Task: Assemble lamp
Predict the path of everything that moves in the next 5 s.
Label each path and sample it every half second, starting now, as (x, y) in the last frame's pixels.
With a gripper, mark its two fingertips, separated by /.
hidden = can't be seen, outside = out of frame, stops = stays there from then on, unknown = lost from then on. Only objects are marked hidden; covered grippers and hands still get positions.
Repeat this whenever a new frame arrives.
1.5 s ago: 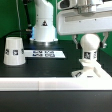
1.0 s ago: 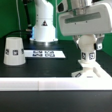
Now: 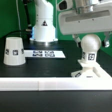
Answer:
white lamp bulb: (90, 48) (90, 48) (90, 48) (90, 48) (90, 48) (90, 48) (90, 48) (87, 48) (89, 47) (90, 47) (90, 47)
gripper: (82, 47)/(104, 46) (80, 48)/(103, 45) (81, 49)/(100, 45) (85, 49)/(97, 45) (91, 49)/(92, 46) (93, 50)/(88, 46) (91, 50)/(88, 47) (84, 50)/(90, 47) (82, 49)/(95, 47) (80, 48)/(98, 47) (81, 49)/(100, 48)

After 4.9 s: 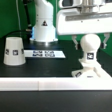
gripper: (81, 49)/(100, 48) (83, 49)/(101, 49) (85, 49)/(98, 50) (84, 48)/(101, 49) (82, 47)/(104, 46) (80, 48)/(103, 45) (82, 48)/(99, 44) (86, 49)/(95, 45) (95, 51)/(94, 46) (95, 52)/(90, 47) (94, 51)/(91, 47)

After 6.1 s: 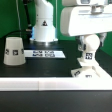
white lamp bulb: (90, 47) (88, 46) (85, 46) (83, 45) (81, 45) stops
white lamp base: (87, 71) (85, 70) (82, 70) (80, 70) (79, 69) stops
gripper: (84, 50)/(98, 47) (79, 48)/(97, 47) (74, 48)/(96, 48) (76, 44)/(98, 44) (66, 35)/(86, 35) (53, 35)/(73, 35) (52, 37)/(73, 36) (30, 35)/(49, 35) (24, 35)/(43, 36) (16, 36)/(34, 36) (16, 38)/(34, 38)

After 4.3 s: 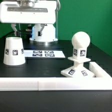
white lamp shade: (15, 51) (15, 51) (15, 51) (15, 51) (16, 52) (24, 47) (33, 42) (43, 36) (46, 35) (58, 24) (75, 13)
gripper: (19, 36)/(37, 36) (15, 37)/(33, 37) (15, 39)/(33, 39) (15, 43)/(32, 43) (20, 43)/(28, 43) (23, 43)/(24, 43) (37, 37)/(39, 37) (52, 27)/(53, 27) (52, 27)/(53, 26) (67, 15)/(68, 14) (84, 1)/(85, 1)

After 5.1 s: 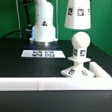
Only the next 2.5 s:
white lamp base: (78, 69) (78, 69) (77, 69) (74, 70) (70, 70) (66, 70)
white lamp shade: (78, 12) (82, 27) (79, 40) (77, 44) (72, 46) (68, 48)
gripper: (87, 1)/(88, 0) (92, 15)/(94, 15) (88, 30)/(89, 30) (88, 33)/(89, 33) (83, 32)/(93, 31) (78, 27)/(100, 26)

